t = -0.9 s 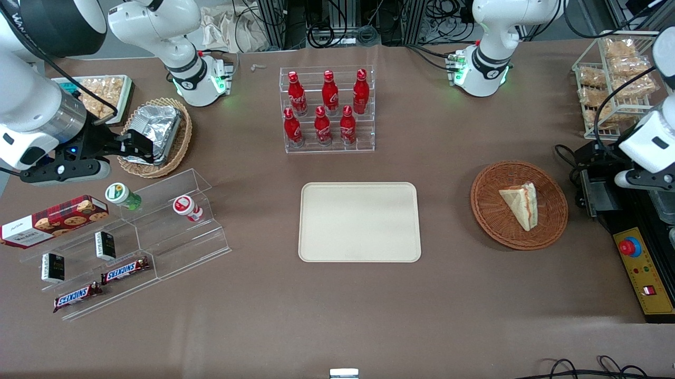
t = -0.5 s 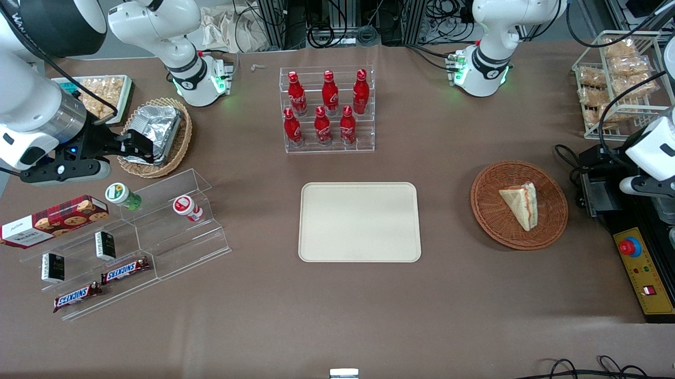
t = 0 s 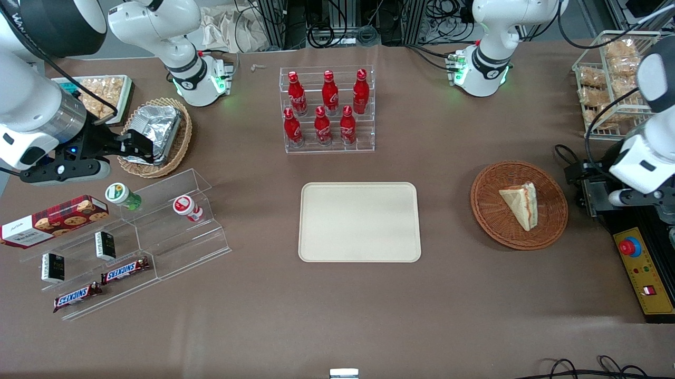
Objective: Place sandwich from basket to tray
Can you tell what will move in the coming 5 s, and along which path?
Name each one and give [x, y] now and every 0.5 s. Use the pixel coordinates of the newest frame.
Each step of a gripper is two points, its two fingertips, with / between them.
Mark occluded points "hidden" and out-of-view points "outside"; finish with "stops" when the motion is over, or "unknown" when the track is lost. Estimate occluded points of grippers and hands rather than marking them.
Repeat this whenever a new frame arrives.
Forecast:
wrapped triangular sandwich: [521, 204] [521, 204] [521, 204] [521, 204] [523, 205] [528, 206] [533, 207] [546, 200] [587, 167] [545, 159] [468, 185]
gripper: [569, 180]/[610, 178] [539, 184]/[568, 172] [521, 189]/[547, 177] [508, 191]/[533, 180] [509, 194]/[533, 183] [514, 196]/[531, 189] [522, 197]/[530, 193] [539, 192]/[545, 190] [586, 159]/[594, 156] [541, 144]/[547, 144] [458, 172]/[464, 171]

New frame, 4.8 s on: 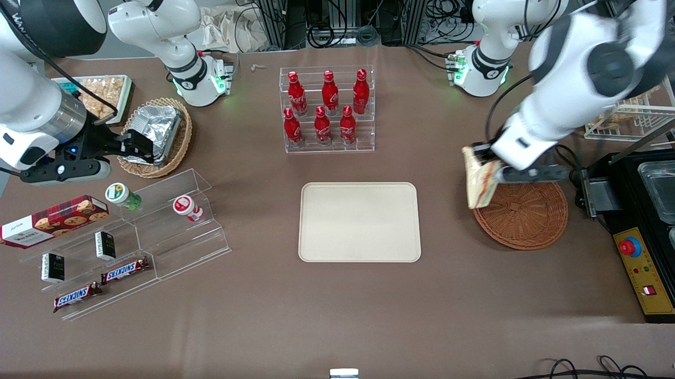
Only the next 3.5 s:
wrapped triangular sandwich: [482, 176] [437, 204] [418, 220] [409, 229] stops
gripper: [483, 163]/[489, 163] [432, 186]/[437, 186] [413, 207]/[418, 207] [405, 217]/[410, 217] [397, 219]/[418, 218] [395, 222]/[424, 218] [423, 219]/[455, 209] [454, 199]/[486, 186]

